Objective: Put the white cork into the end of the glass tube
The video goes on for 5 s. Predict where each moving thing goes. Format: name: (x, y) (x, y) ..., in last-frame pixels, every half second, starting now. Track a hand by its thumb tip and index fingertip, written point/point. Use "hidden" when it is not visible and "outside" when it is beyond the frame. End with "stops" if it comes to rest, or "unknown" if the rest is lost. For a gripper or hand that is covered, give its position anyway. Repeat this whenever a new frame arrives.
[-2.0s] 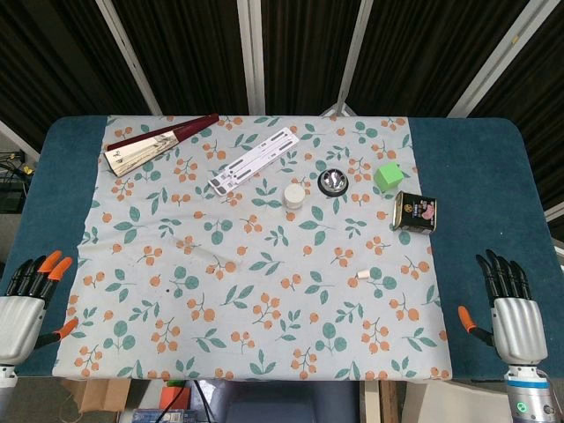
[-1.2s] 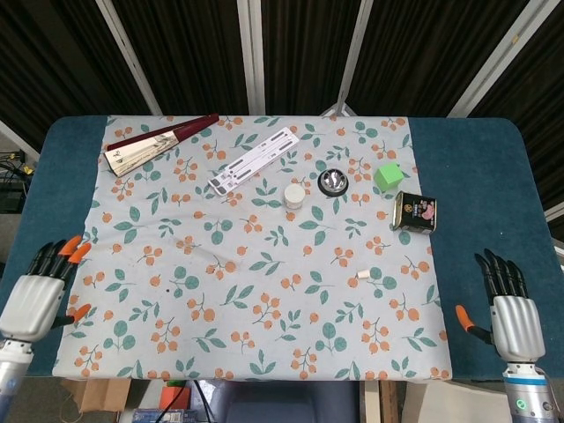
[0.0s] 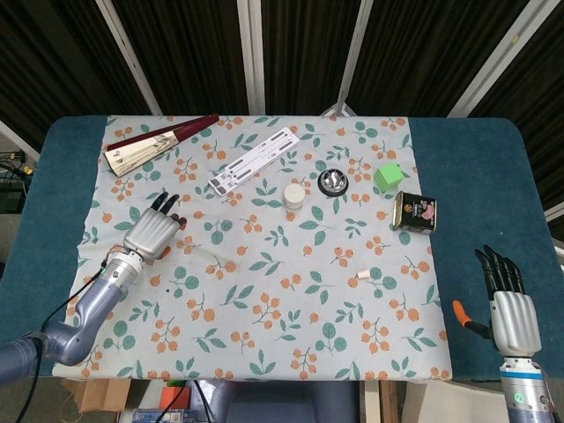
clear glass tube: (206, 252) (206, 252) (207, 252) (211, 249) (214, 237) (211, 223) (210, 216) (205, 217) stops
left robot hand: (168, 249)/(183, 226) (179, 251)/(192, 233) (182, 250)/(193, 234) (188, 249)/(196, 237) (189, 242)/(195, 229) (189, 230)/(190, 218) (188, 224)/(188, 212) (183, 225)/(184, 213) (181, 223)/(182, 211) stops
right robot hand: (456, 301)/(476, 250) (455, 301)/(477, 249) (455, 300)/(477, 249) (454, 300)/(477, 249) (450, 297)/(470, 246) (427, 285)/(433, 243) (385, 283)/(382, 259) (372, 289)/(368, 270) (367, 283)/(364, 266) (365, 278)/(364, 263) (366, 278)/(365, 267)

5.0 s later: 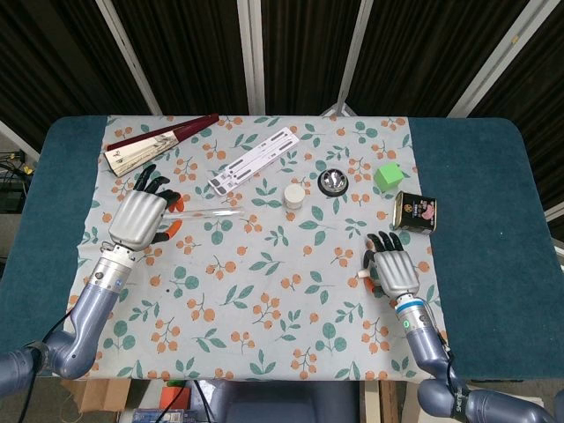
clear glass tube: (203, 214) (203, 213) (207, 214) (222, 214) (246, 212) (265, 205) (274, 200) (277, 204) (279, 205) (274, 203) (277, 207)
white cork: (363, 274) (363, 273) (363, 268) (366, 242) (360, 207) (347, 193) (338, 193) (334, 193) (328, 195) (318, 194) (321, 191)
left robot hand: (180, 221)/(182, 210) (180, 220)/(182, 209) (185, 221)/(186, 209) (199, 222)/(200, 209) (224, 220)/(225, 208) (246, 215)/(247, 203) (255, 212)/(256, 200) (258, 217)/(258, 205) stops
right robot hand: (366, 278)/(365, 267) (365, 278)/(364, 266) (366, 273)/(365, 263) (367, 247)/(369, 236) (362, 212)/(364, 200) (350, 199)/(350, 186) (343, 199)/(341, 185) (339, 200)/(336, 186) (334, 202)/(330, 188) (324, 201)/(318, 186) (326, 198)/(320, 183)

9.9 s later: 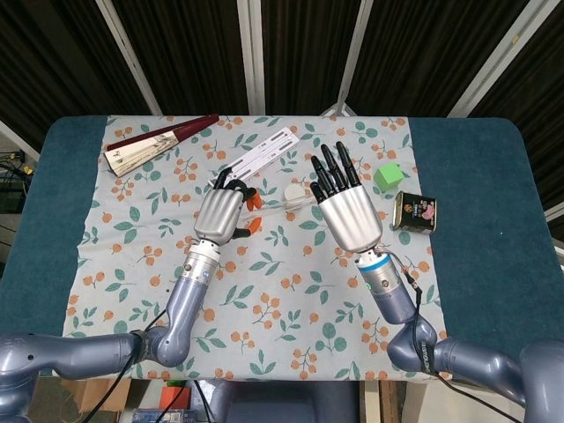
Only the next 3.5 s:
clear glass tube: (279, 208) (279, 207) (271, 206) (255, 221) (246, 238) (243, 247) stops
white cork: (315, 199) (315, 197) (309, 195) (292, 212) (283, 234) (282, 245) stops
left robot hand: (260, 218)/(261, 207) (262, 217)/(263, 206) (252, 218)/(252, 206) (233, 231)/(233, 220) (225, 248)/(226, 237) (223, 257)/(228, 238) (201, 259)/(207, 218) (181, 259)/(186, 200)
right robot hand: (321, 205)/(314, 189) (326, 207)/(307, 168) (346, 204)/(325, 155) (367, 200)/(355, 150) (377, 200)/(370, 149) (381, 205)/(375, 154) (393, 222)/(393, 169) (404, 236)/(410, 181)

